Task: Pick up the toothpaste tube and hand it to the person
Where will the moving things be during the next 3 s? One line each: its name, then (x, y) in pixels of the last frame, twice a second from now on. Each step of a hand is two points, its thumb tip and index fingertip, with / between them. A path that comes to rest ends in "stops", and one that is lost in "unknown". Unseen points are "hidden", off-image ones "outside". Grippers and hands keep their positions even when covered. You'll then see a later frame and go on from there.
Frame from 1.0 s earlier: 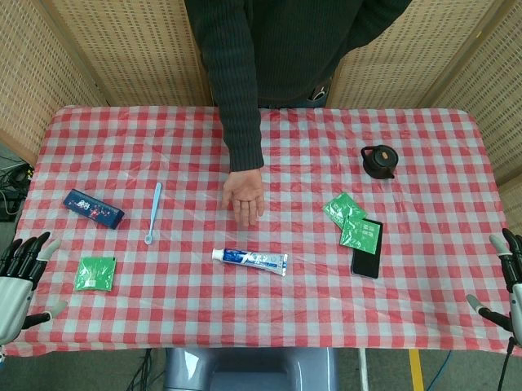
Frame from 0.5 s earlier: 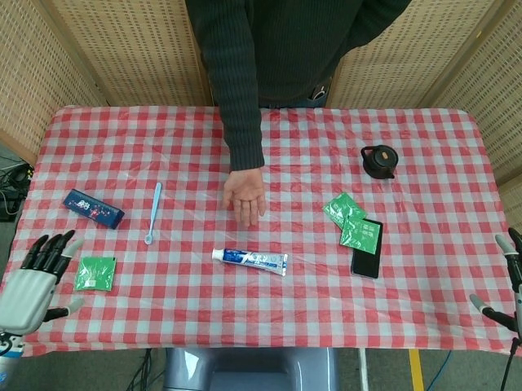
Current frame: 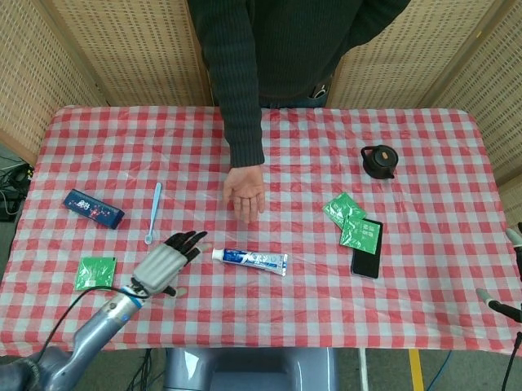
blue and white toothpaste tube: (250, 260) (250, 260) (251, 261) (248, 253) (238, 226) (239, 208) (236, 202)
left robot hand: (186, 290)/(211, 244) (228, 269)/(245, 241) (239, 269)/(254, 247) (239, 261)/(250, 242) (225, 238)/(233, 214) (227, 219)/(232, 195) (232, 214)/(240, 163)
human hand: (225, 204)/(237, 219) (226, 204)/(238, 220) (226, 205)/(238, 220) (224, 206)/(237, 219) (222, 205)/(234, 218) (220, 204)/(232, 218) (214, 202)/(229, 215)

